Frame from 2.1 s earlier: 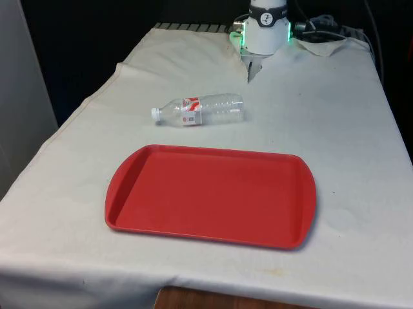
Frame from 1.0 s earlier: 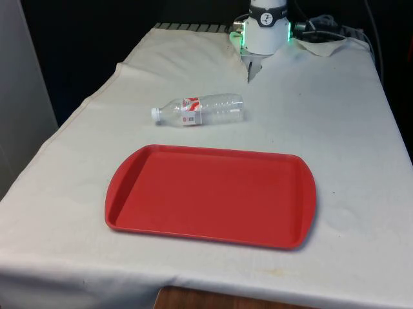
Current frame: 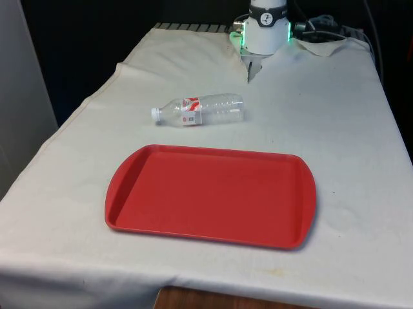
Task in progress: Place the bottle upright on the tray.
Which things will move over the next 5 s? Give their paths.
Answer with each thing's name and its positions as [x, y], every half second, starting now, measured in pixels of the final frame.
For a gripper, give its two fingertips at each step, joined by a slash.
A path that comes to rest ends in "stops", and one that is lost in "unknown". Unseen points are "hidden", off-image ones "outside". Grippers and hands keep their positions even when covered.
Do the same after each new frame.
black two-finger gripper: outside outside [216, 0]/[259, 3] [215, 4]/[258, 8] [214, 9]/[257, 15] [210, 23]/[252, 29] [207, 39]/[247, 46] [204, 53]/[241, 61] [203, 60]/[238, 69] [204, 63]/[237, 75] [205, 65]/[235, 79]

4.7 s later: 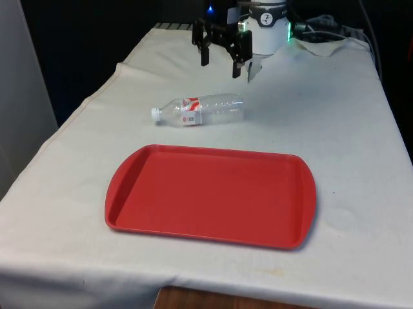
black two-finger gripper: [205, 64]/[236, 77] [206, 66]/[234, 80] [206, 67]/[231, 82] [204, 66]/[226, 83] [200, 67]/[220, 84] [195, 68]/[212, 85] [190, 69]/[205, 87] [186, 67]/[200, 86] [190, 66]/[203, 85] [194, 65]/[207, 84] [198, 64]/[211, 84]

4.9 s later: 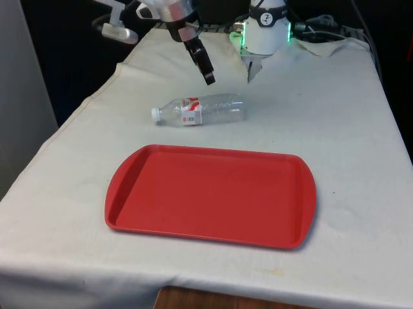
black two-finger gripper: [197, 64]/[211, 83] [200, 66]/[212, 86] [203, 69]/[214, 88] [206, 71]/[215, 91] [199, 76]/[206, 96] [191, 82]/[198, 102] [185, 89]/[192, 109] [182, 95]/[188, 115] [182, 96]/[187, 116] [184, 97]/[190, 117] [188, 98]/[193, 118]

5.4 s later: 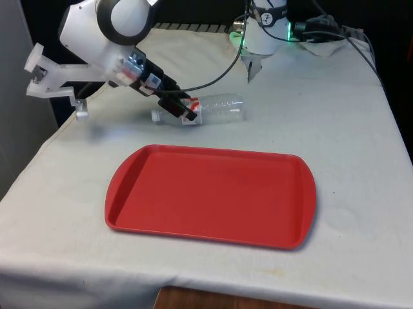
clear plastic bottle with red label: [200, 110] [200, 110] [200, 109] [200, 106] [200, 101] [199, 92] [200, 79] [201, 66] [201, 54] [203, 42] [205, 32]
black two-finger gripper: [189, 98]/[194, 118] [189, 101]/[195, 120] [190, 102]/[195, 121] [191, 105]/[195, 115] [191, 103]/[194, 109] [191, 93]/[193, 99] [192, 80]/[194, 86] [192, 68]/[195, 73] [193, 56]/[196, 62] [194, 44]/[197, 50] [197, 34]/[199, 40]

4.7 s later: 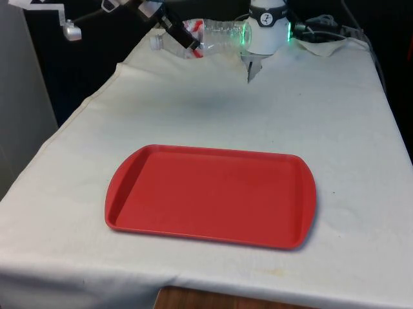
clear plastic bottle with red label: [203, 38] [206, 28] [208, 20] [210, 13] [212, 10] [215, 7] [218, 5] [221, 2] [225, 1] [229, 0] [233, 0]
black two-finger gripper: [196, 41]/[197, 46] [198, 30]/[200, 36] [200, 21]/[202, 26] [203, 13]/[204, 18] [205, 9]/[206, 15] [208, 5]/[209, 11] [212, 2]/[212, 8] [216, 0]/[215, 4] outside outside outside

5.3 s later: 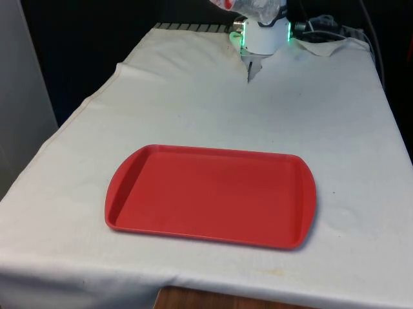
clear plastic bottle with red label: [236, 0] [241, 0] [247, 0] [251, 0] [256, 0] [259, 0] [261, 0] [259, 4] [251, 16] [235, 33] [225, 45]
black two-finger gripper: outside outside outside outside outside outside outside outside outside [236, 13]/[222, 14] [226, 27]/[213, 28]

